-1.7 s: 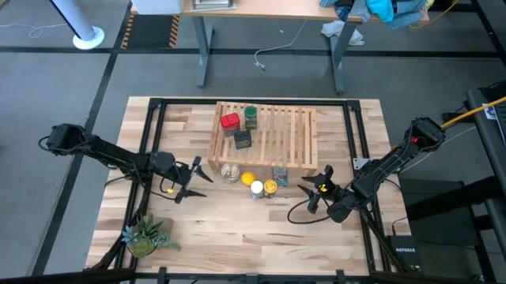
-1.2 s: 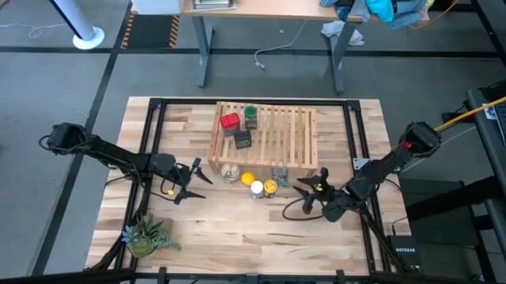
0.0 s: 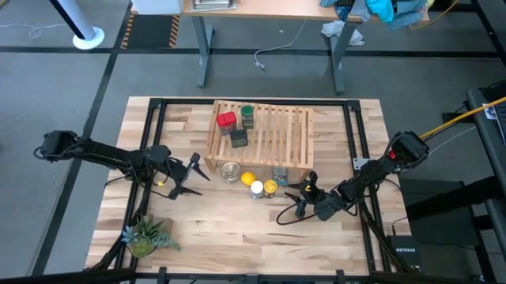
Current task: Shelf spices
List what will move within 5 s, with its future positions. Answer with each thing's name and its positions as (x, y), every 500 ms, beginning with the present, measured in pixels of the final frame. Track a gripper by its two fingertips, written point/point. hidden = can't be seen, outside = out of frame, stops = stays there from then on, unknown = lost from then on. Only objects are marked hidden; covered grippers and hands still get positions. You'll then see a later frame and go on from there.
wooden slatted shelf: (260, 136) (259, 136) (257, 136) (257, 136) (257, 136) (257, 136) (257, 136) (255, 136) (251, 135) (249, 135) (246, 134)
red-lidded spice container: (227, 123) (226, 123) (225, 122) (225, 122) (225, 122) (225, 122) (225, 122) (222, 122) (219, 120) (216, 119) (214, 117)
green-lidded spice jar: (247, 117) (247, 117) (245, 117) (245, 117) (245, 117) (245, 117) (245, 117) (243, 116) (239, 115) (237, 114) (235, 113)
black spice tin: (239, 139) (237, 138) (237, 138) (236, 138) (236, 138) (236, 138) (236, 138) (234, 137) (229, 135) (227, 134) (224, 133)
robot's left gripper: (211, 182)/(203, 195) (210, 184)/(202, 196) (199, 190)/(191, 201) (195, 186)/(186, 199) (190, 182)/(180, 196) stops
robot's right gripper: (284, 192)/(287, 185) (283, 193)/(286, 186) (282, 195)/(285, 188) (281, 196)/(284, 189) (281, 196)/(284, 189) (281, 196)/(284, 189) (281, 194)/(284, 187) (278, 195)/(281, 188) (273, 195)/(277, 185) (271, 193)/(276, 181) (269, 195)/(274, 181)

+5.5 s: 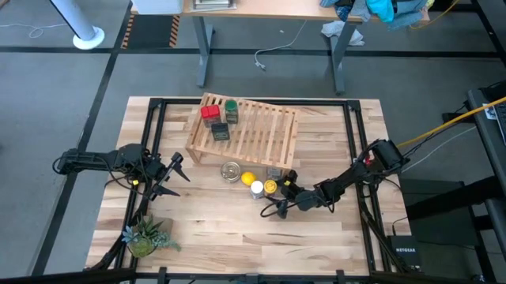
yellow-lidded spice jar: (270, 189) (269, 189) (269, 190) (271, 192) (271, 186) (265, 149) (251, 120) (249, 124) (247, 127) stops
robot's right gripper: (265, 195)/(269, 182) (265, 194)/(270, 182) (267, 195)/(270, 186) (269, 197)/(273, 189) (266, 190)/(270, 181) (259, 148)/(265, 140) (247, 126)/(252, 118) (245, 131)/(250, 123) (245, 132)/(250, 124) (244, 136)/(251, 123) (243, 136)/(251, 122)

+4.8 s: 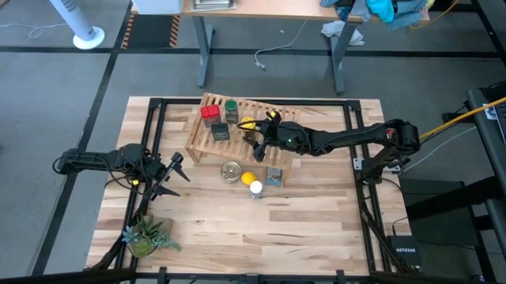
yellow-lidded spice jar: (248, 129) (248, 133) (245, 136) (243, 139) (242, 141) (243, 136) (245, 130) (247, 125) (248, 123) (243, 130) (242, 131)
robot's right gripper: (243, 136)/(251, 122) (242, 139)/(250, 126) (240, 146)/(247, 132) (239, 150)/(247, 136) (240, 151)/(247, 137) (241, 141)/(249, 127) (237, 136)/(245, 125) (241, 128)/(249, 120) (240, 128)/(249, 121) (236, 137)/(243, 127) (235, 139)/(242, 127)

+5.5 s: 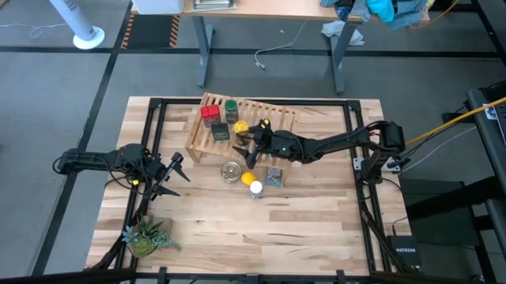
wooden slatted shelf: (244, 134) (244, 134) (244, 134) (244, 134) (250, 129) (254, 126) stops
red-lidded spice container: (211, 116) (211, 116) (211, 116) (212, 116) (217, 114) (221, 113) stops
green-lidded spice jar: (232, 112) (232, 112) (232, 112) (232, 112) (238, 109) (241, 106) stops
black spice tin: (221, 132) (221, 132) (221, 132) (221, 132) (228, 129) (233, 127) stops
yellow-lidded spice jar: (242, 133) (242, 136) (242, 136) (243, 136) (251, 131) (256, 129) stops
robot's right gripper: (233, 146)/(241, 129) (240, 145)/(252, 128) (247, 169)/(259, 152) (254, 163)/(268, 148) (262, 156)/(277, 143) (270, 152)/(285, 139) (267, 161)/(282, 147) (266, 194)/(277, 175) (262, 198)/(269, 179) (258, 199)/(263, 179) (254, 198)/(255, 180)

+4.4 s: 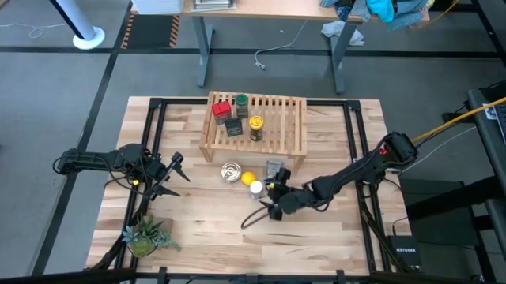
white-lidded spice jar: (256, 190) (256, 190) (256, 189) (256, 189) (258, 184) (273, 161) (278, 136) stops
robot's right gripper: (259, 200)/(264, 181) (255, 197)/(257, 178) (253, 196)/(254, 178) (253, 194)/(253, 183) (254, 190)/(256, 179) (270, 165)/(274, 154) (276, 138)/(279, 127) (276, 136)/(279, 125) (275, 137)/(279, 121) (274, 138)/(277, 118) (293, 140)/(295, 119)

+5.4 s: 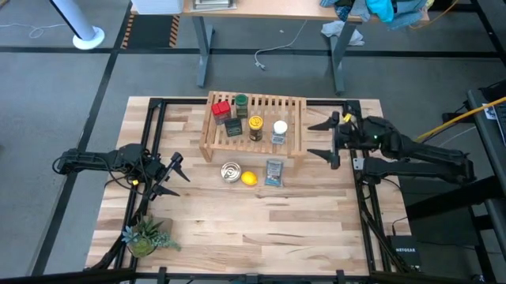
robot's right gripper: (307, 149)/(308, 129) (312, 159)/(314, 139) (310, 165)/(312, 146) (309, 167)/(311, 148) (309, 167)/(312, 149) (309, 166)/(312, 149) (313, 168)/(314, 150) (316, 176)/(313, 156) (316, 171)/(314, 152) stops

